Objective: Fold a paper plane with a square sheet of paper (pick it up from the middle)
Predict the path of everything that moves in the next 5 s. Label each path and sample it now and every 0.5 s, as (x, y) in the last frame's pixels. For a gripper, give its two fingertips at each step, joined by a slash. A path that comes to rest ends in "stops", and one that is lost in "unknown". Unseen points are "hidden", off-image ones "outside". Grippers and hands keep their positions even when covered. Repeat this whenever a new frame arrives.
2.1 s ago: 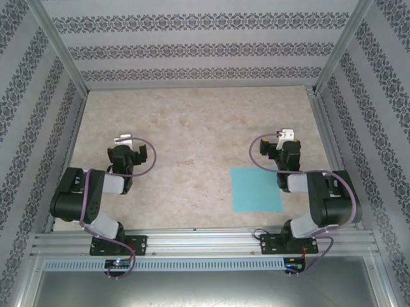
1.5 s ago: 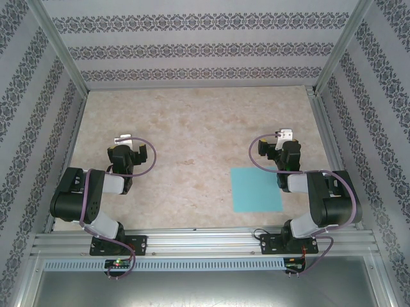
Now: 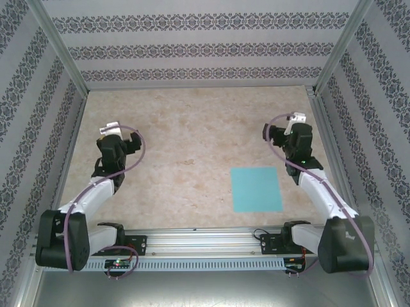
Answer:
turquoise square paper sheet: (256, 189) (256, 189) (256, 189) (236, 178) (219, 167) (219, 167) stops
robot's left gripper: (109, 137)/(133, 132) (130, 151)/(149, 142) (153, 175)/(169, 170) (154, 175)/(170, 169) (156, 177)/(172, 171) (164, 175)/(180, 171) (167, 175)/(183, 172) (166, 174)/(182, 170) (162, 171)/(180, 167) stops
robot's right gripper: (270, 125)/(292, 129) (245, 157)/(262, 164) (237, 186)/(253, 192) (216, 177)/(232, 181) (202, 164)/(217, 168) (210, 156)/(225, 160) (213, 156)/(226, 164) (210, 158)/(227, 163) (206, 164)/(228, 162) (206, 169)/(227, 167) (206, 170)/(225, 169)

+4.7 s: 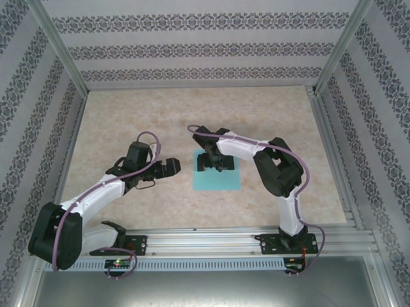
turquoise square paper sheet: (217, 169) (215, 169) (210, 167) (204, 164) (203, 165) (206, 166) stops
robot's left gripper: (162, 170)/(179, 166) (162, 170)/(179, 167) (160, 170)/(178, 167) (160, 170)/(178, 167) (161, 169)/(179, 165) (163, 170)/(180, 165) (170, 170)/(186, 165) stops
robot's right gripper: (205, 170)/(226, 169) (208, 169)/(222, 169) (206, 162)/(212, 162) (198, 155)/(203, 158) (203, 162)/(209, 166) (207, 164)/(216, 169) (213, 165)/(223, 169) stops

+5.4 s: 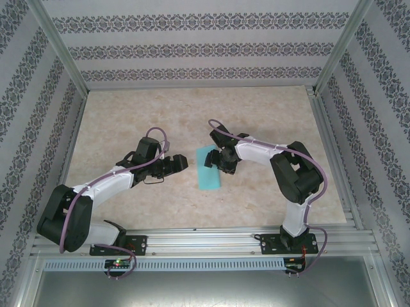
robot's left gripper: (174, 170)/(188, 165) (178, 168)/(188, 165) (196, 165)/(196, 165) (202, 167)/(202, 167) stops
robot's right gripper: (210, 167)/(224, 171) (210, 167)/(225, 171) (211, 167)/(225, 171) (211, 167)/(225, 171) (210, 166)/(224, 171) (211, 152)/(214, 153) (210, 164)/(210, 164) (214, 169)/(214, 169) (214, 167)/(215, 168) (215, 175)/(216, 175) (214, 176)/(214, 176)

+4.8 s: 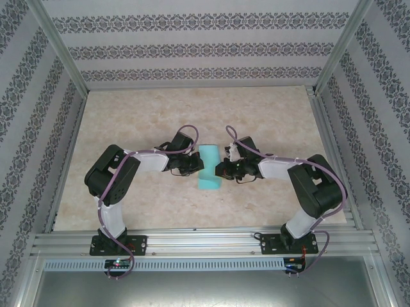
robot's right gripper: (215, 174)/(215, 174) (215, 181)/(216, 182) (213, 183)/(214, 183) (215, 185)/(216, 185) (216, 187)/(217, 187) (214, 160)/(215, 160) (215, 165)/(215, 166) (213, 153)/(214, 154) (216, 160)/(217, 160) (216, 148)/(216, 149) (216, 154)/(217, 154)

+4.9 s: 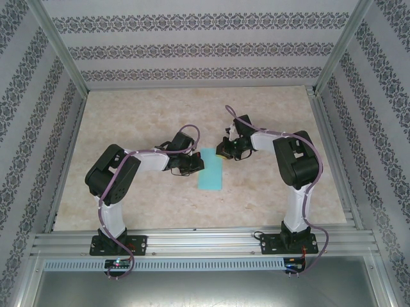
robot's right gripper: (216, 154)/(217, 155) (216, 145)/(217, 145) (217, 150)/(217, 150) (216, 149)/(217, 149) (217, 147)/(218, 147) (214, 162)/(215, 162) (216, 172)/(217, 172) (214, 182)/(215, 182) (217, 180)/(218, 180) (216, 148)/(217, 149) (217, 150)/(218, 151)

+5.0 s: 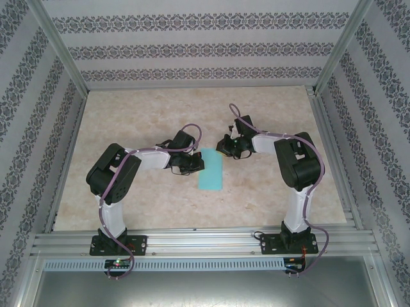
robot's left gripper: (203, 169)/(203, 169) (203, 169)/(203, 169) (203, 170)/(203, 169) (201, 169)/(203, 169) (195, 166)/(200, 164) (193, 166)/(199, 163) (194, 167)/(201, 163) (198, 167)/(204, 163) (201, 165)/(206, 162) (203, 166)/(208, 163) (205, 165)/(207, 163)
robot's right gripper: (217, 150)/(218, 151) (216, 150)/(217, 150) (218, 150)/(222, 152) (222, 162)/(229, 165) (223, 168)/(230, 171) (216, 169)/(222, 171) (216, 171)/(222, 174) (216, 171)/(221, 173) (216, 171)/(221, 173) (215, 169)/(220, 172) (214, 166)/(221, 170)

